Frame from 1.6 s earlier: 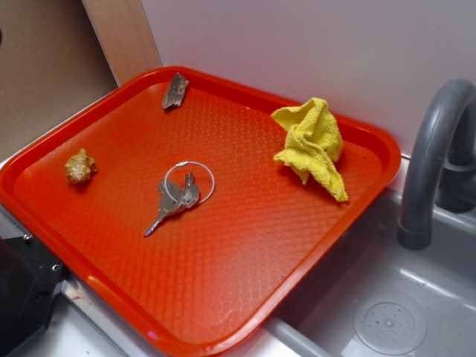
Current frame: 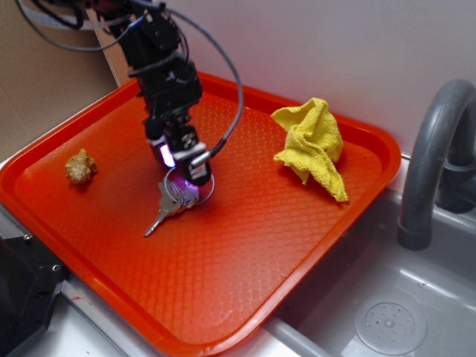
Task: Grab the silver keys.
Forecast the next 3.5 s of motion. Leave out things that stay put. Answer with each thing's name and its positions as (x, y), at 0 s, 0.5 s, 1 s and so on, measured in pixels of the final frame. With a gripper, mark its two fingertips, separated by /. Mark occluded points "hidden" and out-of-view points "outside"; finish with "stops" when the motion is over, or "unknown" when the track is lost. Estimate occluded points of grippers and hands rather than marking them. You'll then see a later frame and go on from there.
silver keys on a ring: (179, 196) (179, 196) (178, 197) (168, 208) (158, 169) (139, 120) (80, 26) (88, 27)
robot's right gripper: (183, 161)/(204, 174) (183, 179)/(201, 197) (201, 176)/(217, 193) (191, 192)/(198, 201) (188, 192)/(193, 197) (129, 81)/(137, 86) outside outside

